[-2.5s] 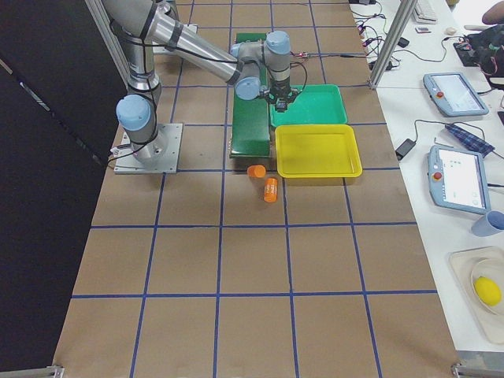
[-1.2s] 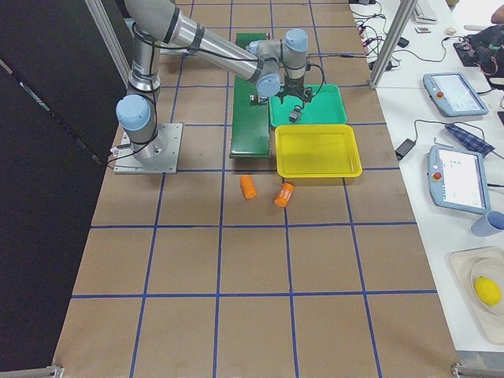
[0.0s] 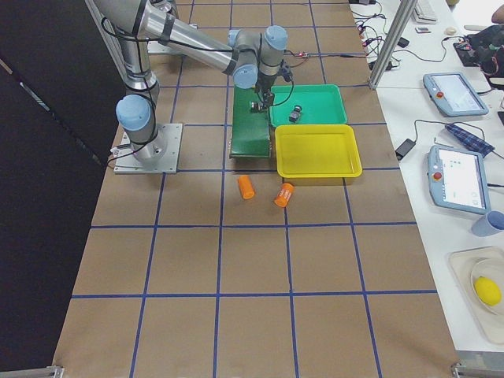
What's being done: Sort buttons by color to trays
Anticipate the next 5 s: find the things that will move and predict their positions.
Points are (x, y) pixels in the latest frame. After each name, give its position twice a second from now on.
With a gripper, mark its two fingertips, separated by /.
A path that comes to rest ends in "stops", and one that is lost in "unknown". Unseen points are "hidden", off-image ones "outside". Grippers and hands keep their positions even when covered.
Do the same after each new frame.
green push button: (257, 106) (263, 104) (268, 102) (281, 98) (294, 99) (292, 106) (286, 107) stops
yellow push button: hidden hidden (254, 88) (254, 89) (254, 91) (254, 93) (254, 96) (254, 99) (254, 102) (254, 105) (254, 108)
robot's right gripper: (258, 94)/(264, 109) (253, 100)/(259, 112) (259, 103)/(262, 109) (283, 96)/(287, 102) (296, 94)/(301, 99) (292, 88)/(304, 101) (278, 85)/(292, 97) (258, 95)/(277, 104) (245, 108)/(265, 111) stops

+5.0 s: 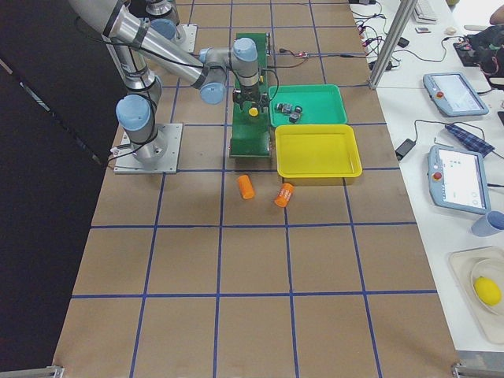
yellow push button: (254, 108) (259, 108) (265, 110) (277, 123) (290, 136) (302, 149) stops
yellow push button: hidden hidden (253, 83) (253, 85) (253, 88) (253, 90) (253, 93) (254, 96) (254, 98) (259, 100) (270, 102)
robot's right gripper: (243, 109)/(262, 112) (252, 112)/(263, 113) (268, 110)/(274, 110) (297, 126)/(304, 127) (300, 146)/(310, 147) (285, 129)/(305, 136) (262, 102)/(276, 115) (246, 95)/(253, 111) (247, 92)/(252, 107) (248, 96)/(252, 108) (253, 100)/(255, 106)

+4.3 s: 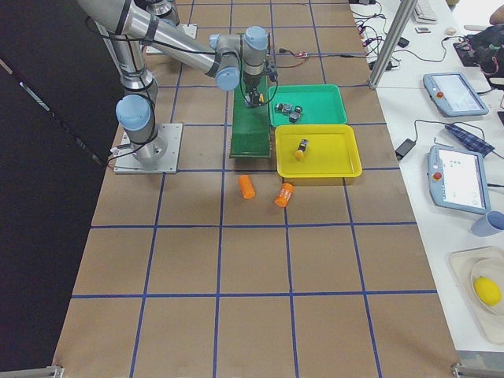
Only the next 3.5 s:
yellow push button: (254, 99) (265, 101) (275, 102) (286, 116) (291, 133) (290, 141) stops
robot's right gripper: (248, 94)/(253, 108) (249, 100)/(252, 107) (263, 100)/(266, 106) (284, 116)/(289, 122) (285, 129)/(294, 138) (279, 104)/(293, 118) (256, 58)/(264, 73) (247, 43)/(249, 58)

